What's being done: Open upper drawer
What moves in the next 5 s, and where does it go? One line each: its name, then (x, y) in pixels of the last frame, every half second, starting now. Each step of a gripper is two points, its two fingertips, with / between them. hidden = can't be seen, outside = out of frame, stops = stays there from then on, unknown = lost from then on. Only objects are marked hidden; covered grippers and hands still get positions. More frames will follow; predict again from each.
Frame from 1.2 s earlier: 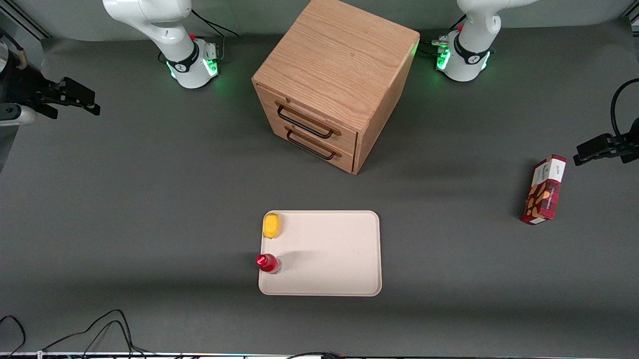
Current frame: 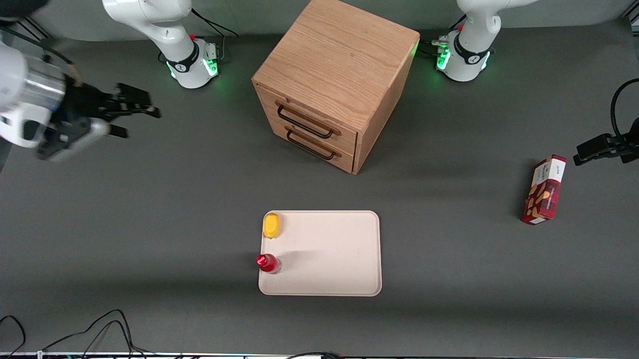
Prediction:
wooden upper drawer with black handle: (329, 89) (329, 89) (329, 89) (329, 89) (327, 92) (320, 103) (313, 114) (306, 125) (305, 127) (298, 138) (291, 149)
left gripper: (160, 117)/(160, 110) (227, 119)/(224, 111) (291, 121)/(284, 113) (296, 120)/(290, 113) (299, 124)/(293, 117) (293, 139)/(288, 131) (286, 154)/(282, 146) (273, 164)/(269, 157) (270, 167)/(265, 159) (261, 179)/(256, 171) (252, 190)/(247, 182)

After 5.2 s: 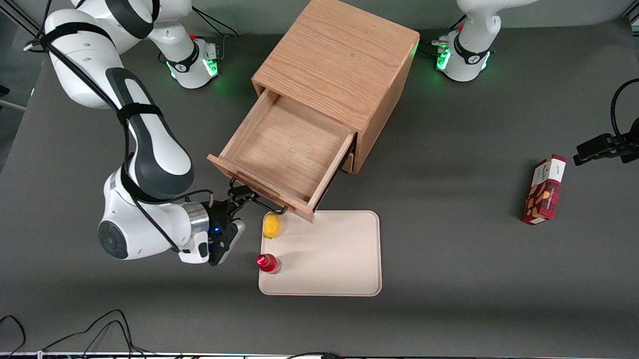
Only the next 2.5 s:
left gripper: (249, 195)/(244, 187) (210, 175)/(205, 167) (172, 154)/(167, 146) (134, 133)/(130, 125) (128, 117)/(126, 109) (124, 104)/(123, 96)

